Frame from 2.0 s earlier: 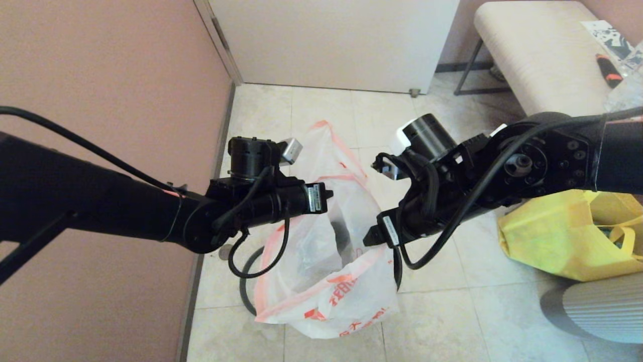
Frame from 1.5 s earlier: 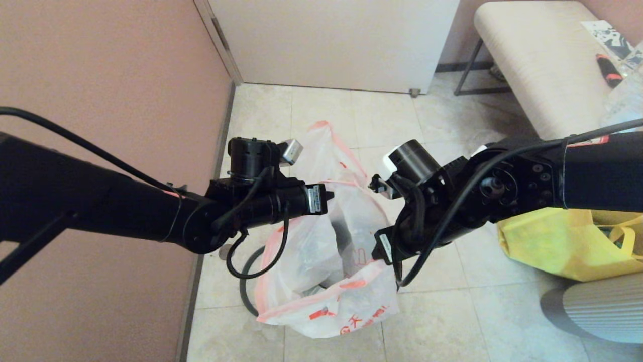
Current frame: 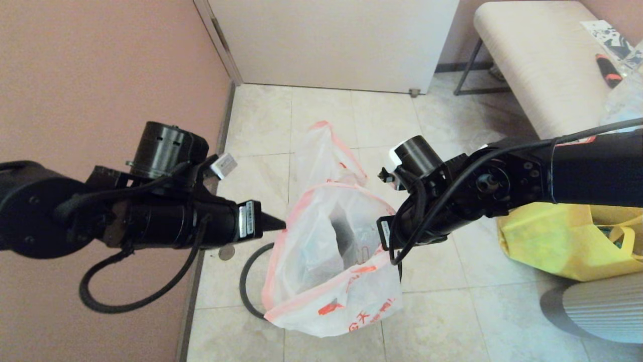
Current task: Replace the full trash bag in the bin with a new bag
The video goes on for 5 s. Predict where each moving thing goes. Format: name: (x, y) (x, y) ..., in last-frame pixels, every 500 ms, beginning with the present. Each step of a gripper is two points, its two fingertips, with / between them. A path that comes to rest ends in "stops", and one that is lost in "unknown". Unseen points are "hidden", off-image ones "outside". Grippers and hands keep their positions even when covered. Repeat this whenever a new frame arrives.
white trash bag with red print: (330, 261) (330, 259) (331, 257) (332, 255) (332, 255) (333, 255) (333, 255) (333, 254) (335, 253) (338, 252) (337, 237)
robot's left gripper: (258, 233)/(283, 228) (269, 315)/(270, 314) (286, 311)/(288, 310) (269, 306)/(296, 289) (266, 306)/(302, 281) (262, 297)/(297, 267) (260, 296)/(298, 299) (269, 260)/(293, 290) (285, 282)/(302, 320) (298, 279)/(310, 304) (298, 268)/(298, 269)
robot's right gripper: (392, 238)/(393, 238) (375, 221)/(376, 221) (371, 221)/(372, 221) (371, 219)/(372, 218) (371, 217)/(372, 217) (371, 217)/(372, 217) (376, 219)/(377, 218) (375, 219)/(376, 219) (376, 215)/(377, 215) (377, 213)/(378, 213) (364, 181)/(364, 181)

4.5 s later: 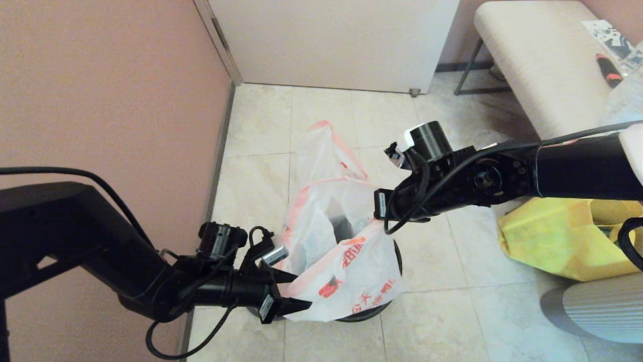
white trash bag with red print: (339, 252) (337, 236) (341, 249) (346, 264) (347, 268) (347, 271) (344, 265) (339, 254) (335, 256) stops
black round trash bin: (351, 270) (351, 270) (351, 270) (351, 270) (349, 267) (347, 264) (342, 256) (335, 248) stops
robot's left gripper: (298, 279)/(309, 303) (298, 267)/(298, 268) (296, 271)/(297, 271) (295, 314)/(295, 315) (308, 332)/(309, 333) (301, 327)/(301, 327) (309, 313)/(310, 313) (304, 306)/(309, 312) (291, 311)/(307, 334) (285, 320)/(310, 342) (297, 304)/(334, 305)
robot's right gripper: (377, 212)/(378, 212) (362, 180)/(363, 181) (355, 200)/(356, 200) (407, 266)/(408, 266) (410, 300)/(411, 300) (405, 304)/(406, 305) (393, 270)/(394, 270) (386, 257)/(392, 257) (381, 264)/(407, 265) (379, 267)/(412, 267) (379, 266)/(416, 267)

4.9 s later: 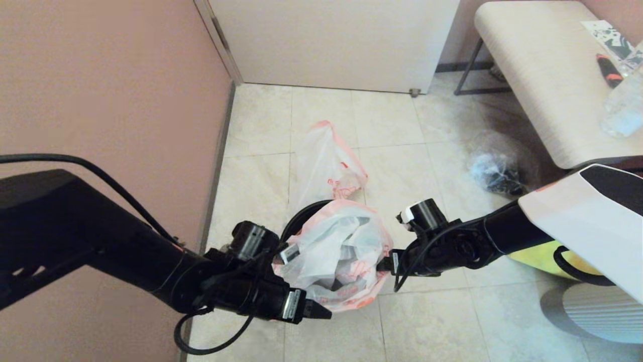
robot's left gripper: (295, 308)/(330, 315) (291, 311)/(331, 303) (291, 303)/(330, 287) (288, 293)/(325, 276) (295, 287)/(317, 277) (297, 266)/(302, 263) (296, 264)/(301, 261) (296, 263)/(300, 261) (294, 263)/(299, 261) (293, 268)/(297, 267) (293, 269)/(297, 267)
robot's right gripper: (379, 266)/(415, 267) (379, 265)/(417, 266) (381, 265)/(419, 266) (381, 265)/(419, 267) (380, 265)/(418, 266) (380, 265)/(418, 268) (379, 262)/(417, 266) (363, 265)/(395, 266) (372, 278)/(400, 275) (377, 261)/(397, 262) (382, 256)/(402, 258)

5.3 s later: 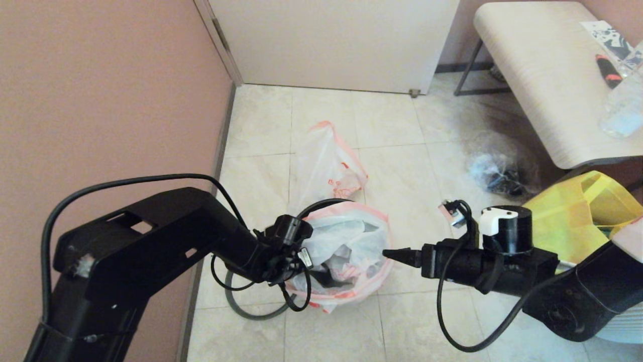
white trash bag with red print: (339, 254) (339, 256) (340, 258) (340, 261) (340, 263) (340, 260) (343, 261) (349, 267) (353, 273) (356, 282) (358, 289)
black round trash bin: (337, 246) (337, 247) (338, 248) (338, 248) (339, 248) (337, 246) (339, 249) (347, 260) (352, 270) (355, 280) (359, 289)
robot's left gripper: (293, 269)/(297, 267) (295, 269)/(299, 267) (294, 268)/(299, 266) (294, 267)/(299, 265) (294, 267)/(299, 265) (299, 270)/(303, 268) (301, 274)/(306, 272) (307, 280)/(312, 278) (308, 284)/(313, 283) (310, 291)/(315, 291) (311, 294)/(316, 293)
robot's right gripper: (384, 250)/(404, 252) (366, 233)/(367, 233) (374, 269)/(375, 269) (382, 292)/(383, 292) (382, 293)/(383, 293) (386, 256)/(386, 256) (386, 234)/(387, 234) (389, 218)/(389, 218) (386, 215)/(387, 215) (388, 244)/(388, 245) (372, 255)/(373, 255)

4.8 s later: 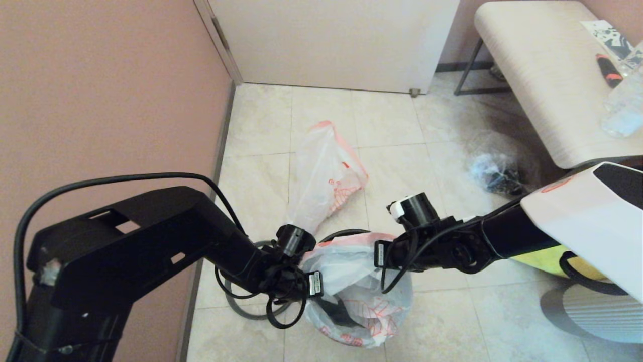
robot's left gripper: (311, 293)/(316, 293) (313, 298)/(318, 298) (314, 299)/(319, 298) (312, 285)/(316, 284) (312, 282)/(316, 281) (312, 287)/(317, 286) (303, 291)/(325, 287) (290, 290)/(324, 285) (289, 285)/(312, 282) (302, 277)/(302, 277) (305, 260)/(306, 260)
robot's right gripper: (379, 257)/(380, 257) (362, 236)/(362, 236) (361, 217)/(361, 217) (381, 221)/(382, 221) (392, 234)/(393, 235) (406, 247)/(407, 247) (412, 243)/(412, 244) (421, 249)/(422, 250) (416, 262)/(417, 262) (416, 272)/(417, 272) (415, 273)/(416, 273)

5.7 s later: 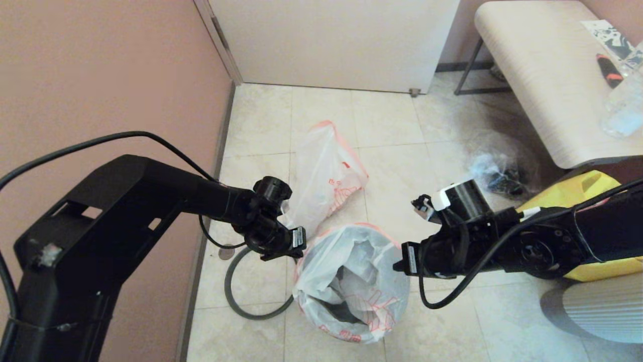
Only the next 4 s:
robot's left gripper: (300, 255)/(301, 255) (303, 253)/(304, 253) (303, 257)/(303, 256) (302, 261)/(303, 261) (304, 269)/(304, 268) (294, 244)/(295, 244) (269, 194)/(269, 193) (260, 182)/(261, 181) (260, 177)/(261, 177)
robot's right gripper: (396, 265)/(397, 265) (382, 276)/(383, 276) (377, 281)/(378, 281) (377, 274)/(378, 274) (367, 239)/(367, 239) (362, 261)/(363, 261) (358, 280)/(359, 280) (366, 296)/(366, 295) (361, 295)/(361, 295)

